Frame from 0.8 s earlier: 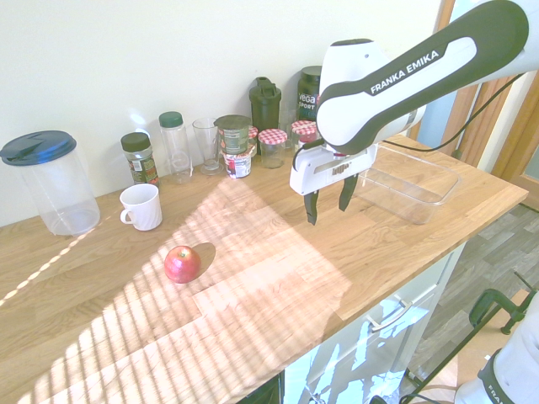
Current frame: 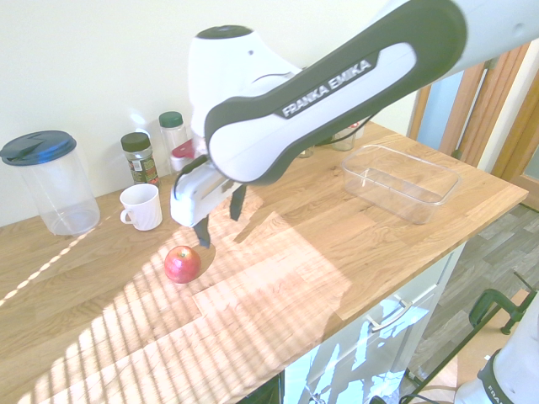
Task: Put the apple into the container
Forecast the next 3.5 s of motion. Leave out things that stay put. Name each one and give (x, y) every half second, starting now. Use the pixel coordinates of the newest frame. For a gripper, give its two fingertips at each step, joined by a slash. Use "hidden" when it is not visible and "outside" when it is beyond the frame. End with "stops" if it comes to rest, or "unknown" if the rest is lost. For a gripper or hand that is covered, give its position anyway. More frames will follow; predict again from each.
red apple: (182, 264) (182, 264) (184, 263) (186, 260) (192, 222) (288, 150) (375, 150) (396, 162)
robot gripper: (206, 247)/(234, 220) (159, 273)/(186, 239) (174, 282)/(197, 250) (177, 280)/(198, 251) (178, 243)/(205, 213) (272, 164)/(304, 145) (358, 163)/(387, 149) (381, 174)/(407, 162)

